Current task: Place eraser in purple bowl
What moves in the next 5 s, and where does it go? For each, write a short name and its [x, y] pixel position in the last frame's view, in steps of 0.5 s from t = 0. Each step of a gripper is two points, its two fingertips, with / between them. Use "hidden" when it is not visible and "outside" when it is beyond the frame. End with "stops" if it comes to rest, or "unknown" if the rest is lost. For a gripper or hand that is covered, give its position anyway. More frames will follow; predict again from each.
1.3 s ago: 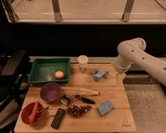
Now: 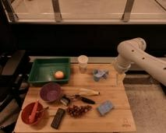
robot's right gripper: [119, 84]/[112, 68] [119, 84]/[112, 68] [119, 83]/[109, 67] [106, 87]/[91, 73] [94, 95]/[79, 82] [94, 96]/[79, 83] [81, 105]/[68, 91] [73, 113]/[60, 98] [73, 113]/[60, 98] [69, 117]/[57, 101] [68, 120]/[58, 103]

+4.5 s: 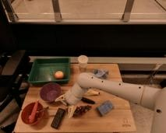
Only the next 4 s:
black rectangular eraser: [58, 119] [58, 119] [58, 119] [57, 119] [58, 116] [65, 105] [69, 94] [61, 88] [54, 87]
robot's right gripper: [69, 117]/[57, 101] [68, 120]/[58, 103] [64, 122]/[54, 107] [62, 122]/[54, 110] [61, 115]/[60, 112] [70, 104]/[69, 103] [75, 89]/[74, 88] [67, 88]/[63, 82] [58, 90]/[49, 78]

